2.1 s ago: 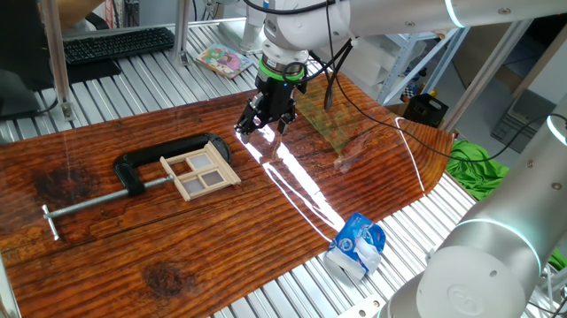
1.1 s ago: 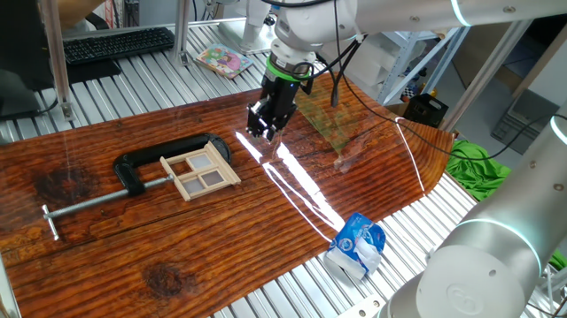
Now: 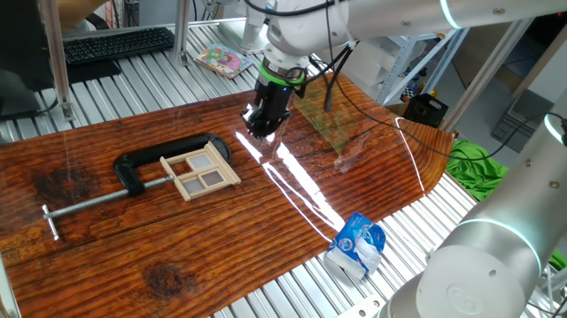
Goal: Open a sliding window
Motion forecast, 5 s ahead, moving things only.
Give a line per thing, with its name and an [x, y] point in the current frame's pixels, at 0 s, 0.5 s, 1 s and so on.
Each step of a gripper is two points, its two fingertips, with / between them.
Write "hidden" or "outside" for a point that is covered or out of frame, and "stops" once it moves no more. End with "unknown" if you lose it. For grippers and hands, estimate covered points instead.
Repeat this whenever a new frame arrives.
gripper: [255, 145]/[255, 145] [247, 152]/[247, 152] [241, 158]/[241, 158] [232, 161]/[232, 161] [225, 162]/[225, 162] [221, 164]/[221, 164] stops

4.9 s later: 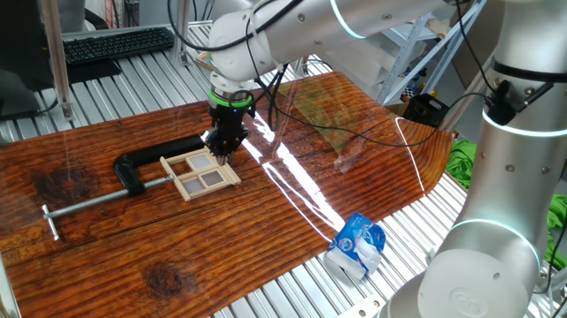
gripper: [221, 164]/[221, 164] [221, 164]/[221, 164] [220, 164]/[220, 164] [211, 168]/[211, 168] [209, 171]/[209, 171] [206, 174]/[206, 174] [205, 175]/[205, 175] [205, 176]/[205, 176] stops

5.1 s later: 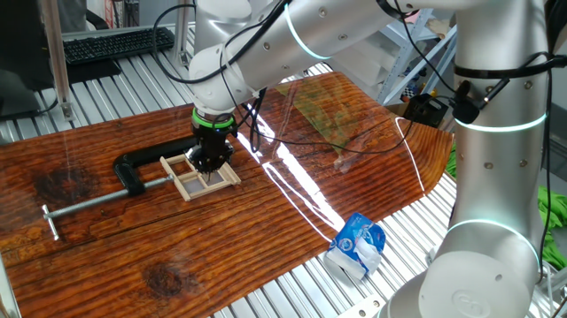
gripper: [207, 179]/[207, 179] [205, 181]/[205, 181] [204, 183]/[204, 183] [202, 186]/[202, 186] [200, 188]/[200, 188] [200, 186]/[200, 186] [204, 182]/[204, 182] [210, 175]/[210, 175] [216, 176]/[216, 176] stops

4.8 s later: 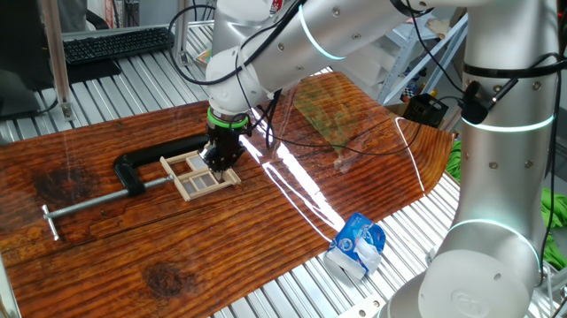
wood-framed sliding window pane: [204, 181] [204, 181] [203, 181] [202, 182] [200, 183] [198, 184] [197, 184] [196, 185] [194, 186] stops
gripper: [218, 178]/[218, 178] [218, 179]/[218, 179] [218, 180]/[218, 180] [217, 182]/[217, 182] [215, 184]/[215, 184] [214, 186]/[214, 186] [213, 187]/[213, 187] [212, 187]/[212, 187] [209, 187]/[209, 187] stops

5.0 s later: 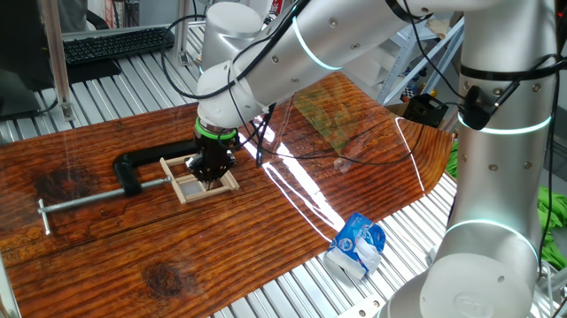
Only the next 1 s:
gripper: [206, 187]/[206, 187] [207, 181]/[207, 181] [213, 165]/[213, 165]

